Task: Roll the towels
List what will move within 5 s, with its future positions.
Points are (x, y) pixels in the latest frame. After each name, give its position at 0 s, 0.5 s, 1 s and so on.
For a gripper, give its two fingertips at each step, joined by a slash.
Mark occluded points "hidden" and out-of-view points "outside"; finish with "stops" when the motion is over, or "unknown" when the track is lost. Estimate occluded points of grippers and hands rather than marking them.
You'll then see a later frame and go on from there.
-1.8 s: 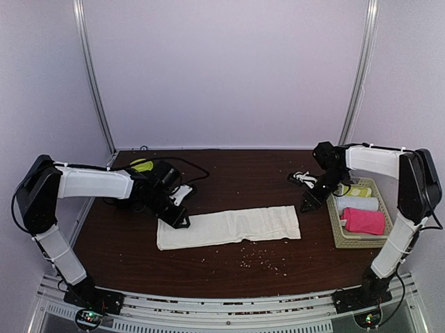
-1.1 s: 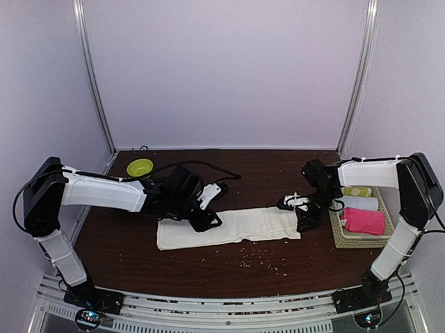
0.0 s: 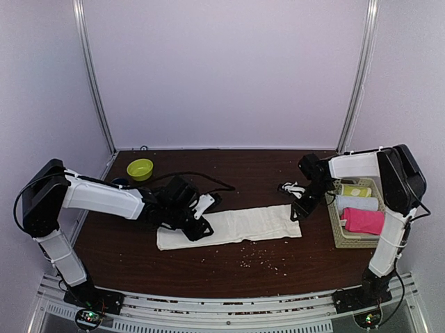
white towel: (229, 226) (232, 221) (235, 216) (225, 221) (218, 223) (215, 223) stops
robot's left gripper: (207, 227)/(212, 233) (196, 224)/(202, 228) (176, 225)/(183, 229) (167, 232)/(173, 234) (177, 237)/(182, 238) (181, 238)/(185, 239) (169, 236)/(174, 236) (189, 207)/(195, 207) (172, 227)/(178, 226) (163, 213)/(172, 212) (176, 227)/(183, 225)
robot's right gripper: (292, 220)/(295, 216) (302, 194)/(303, 193) (278, 184)/(278, 184) (235, 202)/(235, 202) (210, 218)/(211, 217) (196, 218)/(197, 218) (182, 218)/(188, 217) (225, 193)/(230, 190) (234, 211)/(239, 207) (239, 213)/(245, 208) (244, 203)/(249, 197)

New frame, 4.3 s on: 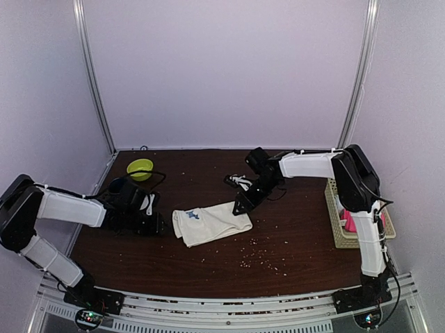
white towel: (213, 223) (214, 223) (214, 223) (215, 223) (215, 223) (215, 223) (220, 222) (225, 221) (228, 220) stops
robot's left gripper: (164, 228)/(170, 228) (174, 217)/(181, 215) (180, 229)/(186, 227) (186, 232)/(188, 231) (184, 231)/(184, 231) (177, 237)/(181, 236) (189, 209)/(191, 208) (195, 209)/(196, 209) (205, 178)/(211, 178) (226, 223)/(229, 226) (234, 225)/(238, 232)
robot's right gripper: (235, 214)/(240, 210) (243, 208)/(249, 203) (241, 199)/(246, 194) (241, 211)/(245, 205) (246, 218)/(250, 212) (246, 218)/(251, 212) (236, 201)/(240, 195) (248, 217)/(252, 212) (260, 220)/(265, 215) (243, 203)/(247, 198) (223, 204)/(225, 202)

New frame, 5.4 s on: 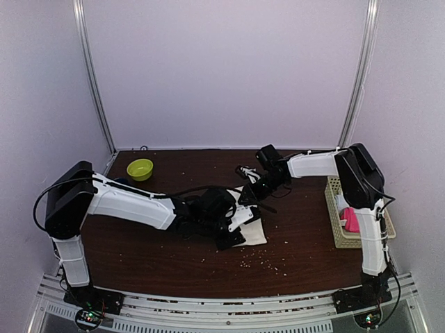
robot's left gripper: (240, 231)/(245, 241) (237, 234)/(240, 246) (241, 239)/(242, 248) (241, 245)/(241, 245) (243, 247)/(243, 247) (243, 247)/(243, 247) (244, 246)/(244, 246) (243, 247)/(243, 247) (232, 241)/(234, 243) (214, 213)/(218, 223) (238, 239)/(239, 251)
robot's right gripper: (239, 203)/(244, 201) (240, 177)/(245, 174) (275, 171)/(280, 167) (287, 166)/(291, 160) (294, 222)/(293, 213) (267, 246)/(264, 235) (251, 248)/(249, 236) (252, 247)/(250, 238) (249, 249)/(248, 247) stops

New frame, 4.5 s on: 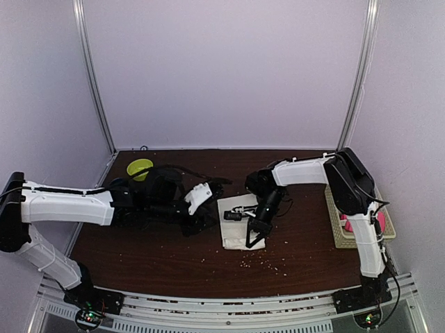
white towel: (241, 223) (242, 223) (242, 224) (243, 226) (240, 228) (235, 231) (229, 234) (232, 239) (233, 239) (233, 239) (231, 246)
robot's left gripper: (214, 213)/(218, 223) (238, 239)/(239, 251) (238, 241)/(238, 251) (241, 248)/(241, 249) (241, 256)/(241, 257) (240, 257)/(240, 258) (231, 259)/(232, 259) (235, 263)/(235, 263) (235, 263)/(235, 263) (235, 263)/(235, 263) (220, 226)/(224, 229)
robot's right gripper: (249, 247)/(249, 246) (249, 248)/(249, 247) (249, 248)/(249, 247) (249, 240)/(250, 238) (252, 229)/(254, 226) (237, 221)/(239, 217) (277, 148)/(279, 140) (271, 243)/(264, 230) (251, 266)/(247, 252) (244, 265)/(242, 256) (243, 269)/(242, 267)

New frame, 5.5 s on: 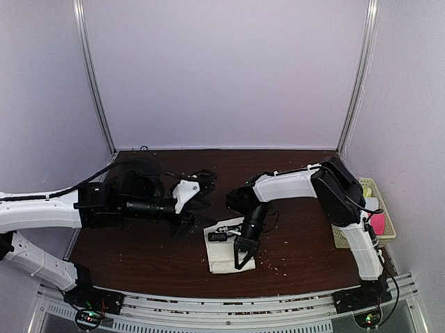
white towel: (229, 246) (229, 246) (229, 246) (230, 246) (231, 247) (235, 246) (240, 247) (242, 248) (242, 247) (242, 244) (241, 242)
robot's left gripper: (211, 206)/(216, 221) (225, 260)/(226, 274) (225, 267)/(225, 273) (228, 263)/(229, 274) (230, 266)/(230, 271) (237, 270)/(238, 272) (241, 266)/(241, 267) (240, 267)/(240, 267) (240, 267)/(240, 267) (224, 245)/(227, 249) (229, 233)/(232, 247)
robot's right gripper: (239, 269)/(239, 267) (238, 269)/(239, 268) (238, 269)/(239, 267) (239, 268)/(239, 266) (240, 268)/(240, 266) (255, 197)/(255, 192) (292, 192)/(290, 183) (267, 257)/(264, 247) (247, 272)/(245, 263) (246, 263)/(246, 259) (244, 258)/(244, 257)

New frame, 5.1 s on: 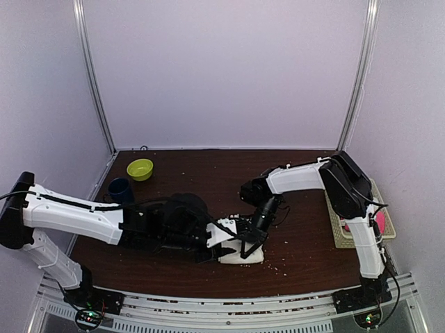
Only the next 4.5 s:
robot's left gripper: (232, 236)/(234, 250) (236, 254)/(236, 266) (240, 262)/(240, 264) (242, 264)/(242, 267) (243, 267)/(243, 270) (239, 261)/(239, 263) (242, 264)/(243, 265) stops
robot's right gripper: (244, 258)/(244, 257) (246, 260)/(247, 259) (249, 259)/(250, 258) (261, 235)/(263, 232) (253, 238)/(255, 234) (243, 219)/(245, 215) (271, 195)/(264, 180) (263, 272)/(259, 261) (257, 270)/(253, 258) (254, 269)/(251, 257)

